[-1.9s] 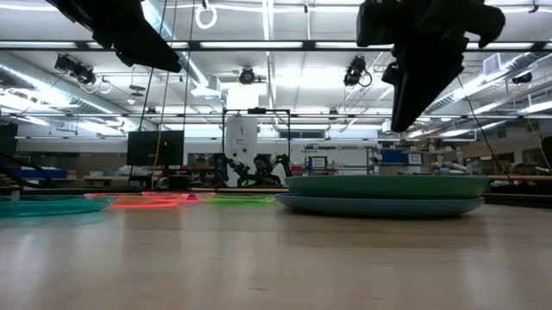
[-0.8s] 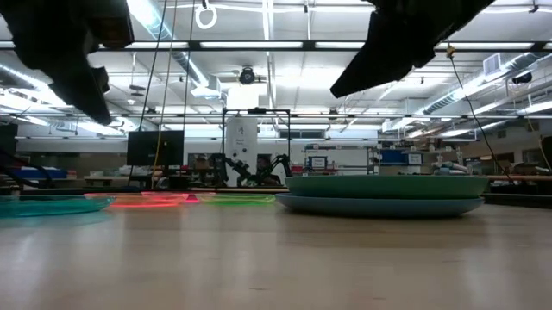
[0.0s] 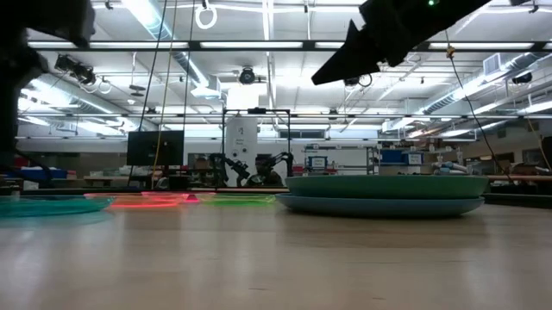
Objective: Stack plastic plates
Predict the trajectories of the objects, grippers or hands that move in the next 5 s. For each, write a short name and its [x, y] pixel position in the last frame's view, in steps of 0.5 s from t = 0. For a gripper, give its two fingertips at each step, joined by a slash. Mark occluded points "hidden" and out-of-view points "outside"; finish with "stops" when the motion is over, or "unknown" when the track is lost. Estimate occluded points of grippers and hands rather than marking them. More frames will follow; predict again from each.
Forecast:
teal translucent plate: [36, 205] [36, 205] [36, 205] [36, 205] [31, 203] [28, 187] [49, 160] [89, 154] [130, 145] [155, 135] [183, 124]
robot's left gripper: outside outside outside outside outside outside outside [4, 154]/[3, 155] [60, 146]/[60, 146] [81, 137]/[81, 137] [115, 127]/[115, 127]
robot's right gripper: [314, 81]/[316, 80] [292, 83]/[294, 83] [295, 91]/[296, 91] [294, 89]/[296, 89] [295, 90]/[296, 90] [295, 90]/[296, 90] [295, 90]/[296, 91] [297, 94]/[298, 94] [299, 97]/[300, 97] [305, 94]/[306, 94] [314, 94]/[315, 94]

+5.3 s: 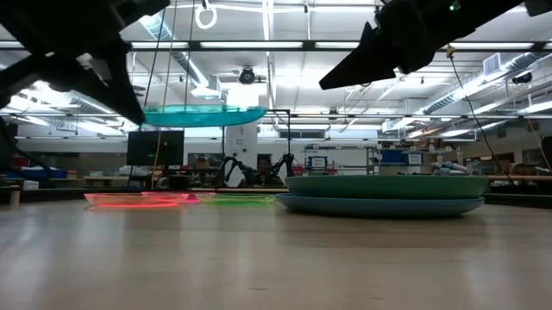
teal translucent plate: [205, 115] [235, 116] [266, 118] [297, 119] [329, 120] [355, 121] hidden hidden hidden hidden hidden
robot's left gripper: [142, 123]/[142, 124] [177, 125]/[177, 125] [213, 127]/[213, 127] [243, 127]/[243, 127] [287, 128]/[287, 128] [309, 130]/[308, 130] [340, 135]/[340, 135] [350, 135]/[343, 149] [335, 134]/[330, 144] [297, 85]/[290, 89] [249, 80]/[239, 81]
robot's right gripper: [321, 85]/[322, 85] [334, 95]/[335, 94] [341, 93]/[342, 93] [342, 92]/[343, 92] [354, 73]/[356, 72] [359, 56]/[360, 55] [358, 55]/[360, 55] [358, 60]/[359, 60] [352, 25]/[354, 28] [347, 28]/[350, 33] [323, 43]/[327, 48]

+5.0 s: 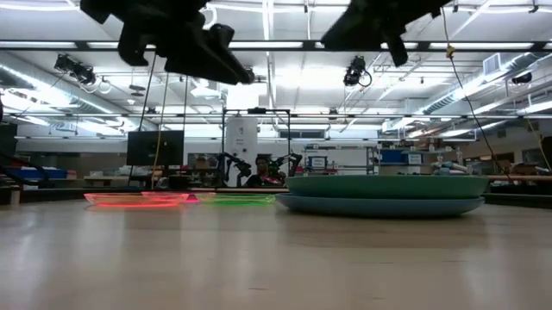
orange translucent plate: [136, 200] [136, 200] [136, 200] [136, 200] [136, 200] [136, 200] [134, 199] [129, 199] [129, 195] [147, 182] [176, 163]
robot's left gripper: [249, 80]/[239, 81] [234, 65]/[225, 65] [220, 88]/[211, 88] [191, 120]/[182, 121] [171, 156]/[165, 158] [140, 187]/[133, 194] [126, 203]/[118, 212] [116, 210]/[115, 211] [117, 202]/[116, 202] [132, 183]/[132, 183] [157, 157]/[157, 157]
robot's right gripper: [323, 43]/[327, 48] [312, 52]/[316, 56] [308, 62]/[312, 66] [287, 100]/[291, 102] [284, 89]/[288, 91] [282, 80]/[286, 82] [279, 73]/[283, 76] [277, 72]/[280, 74] stops

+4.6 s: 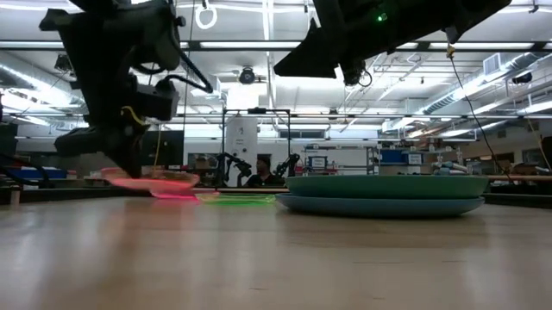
orange translucent plate: [150, 179] [183, 159] [234, 136] [277, 117] [312, 132] [345, 147] [379, 155] [389, 159] hidden hidden hidden
robot's left gripper: [138, 178]/[138, 178] [166, 153]/[166, 153] [213, 134]/[213, 134] [245, 113]/[245, 113] [274, 131]/[274, 131] [308, 153]/[308, 153] [340, 161]/[340, 161] [347, 161]/[346, 162] [345, 156]/[336, 165] [299, 164]/[291, 170] [240, 155]/[233, 160]
robot's right gripper: [276, 70]/[279, 72] [276, 71]/[279, 73] [287, 56]/[290, 58] [294, 47]/[297, 50] [293, 44]/[296, 47] [294, 48]/[297, 50] [311, 43]/[315, 44] [314, 43]/[318, 43] [314, 41]/[317, 42] [310, 39]/[313, 41] [303, 48]/[306, 50]

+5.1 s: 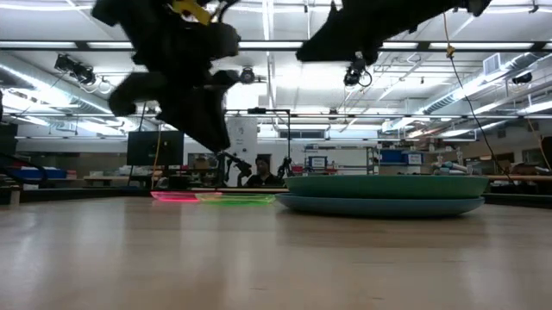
lime green translucent plate: [236, 199] [236, 199] [236, 199] [236, 199] [236, 199] [236, 199] [243, 198] [249, 190] [259, 171] [286, 166] [330, 166]
robot's left gripper: [229, 149]/[221, 153] [178, 148]/[168, 151] [159, 126]/[150, 127] [142, 127]/[133, 126] [139, 129]/[131, 128] [144, 124]/[136, 122] [141, 127]/[134, 126] [141, 127]/[133, 126] [141, 127]/[134, 126] [141, 127]/[134, 126] [161, 128]/[158, 129]
robot's right gripper: [298, 54]/[301, 56] [265, 92]/[268, 94] [228, 130]/[231, 131] [224, 133]/[227, 133] [240, 165]/[242, 164] [236, 199]/[240, 195] [241, 202]/[241, 201] [240, 184]/[240, 184] [245, 162]/[245, 162] [272, 155]/[272, 155] [313, 163]/[313, 163]

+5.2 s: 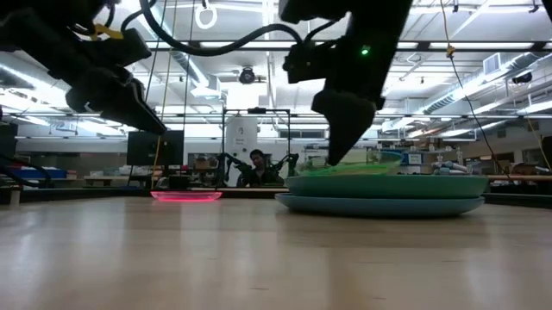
lime green translucent plate: [349, 165] [388, 166] [393, 166] hidden hidden hidden hidden hidden hidden hidden hidden
pink translucent plate: [186, 196] [186, 196] [186, 196] [186, 196] [186, 196] [186, 196] [186, 196] [185, 196] [181, 195] [182, 195] [210, 173]
robot's left gripper: [166, 131]/[164, 132] [170, 138]/[169, 142] [171, 154]/[171, 160] [172, 157]/[171, 162] [173, 157]/[173, 163] [177, 174]/[177, 183] [191, 183]/[191, 191] [186, 192]/[186, 200] [181, 199]/[181, 200] [182, 200]/[182, 200] [204, 176]/[204, 176]
robot's right gripper: [331, 163]/[331, 163] [368, 161]/[369, 160] [372, 163]/[372, 162] [371, 164]/[373, 159] [358, 131]/[360, 127] [344, 127]/[348, 123] [331, 123]/[335, 120] [329, 123]/[333, 119] [327, 123]/[331, 119] [329, 121]/[333, 118] [335, 102]/[335, 97]

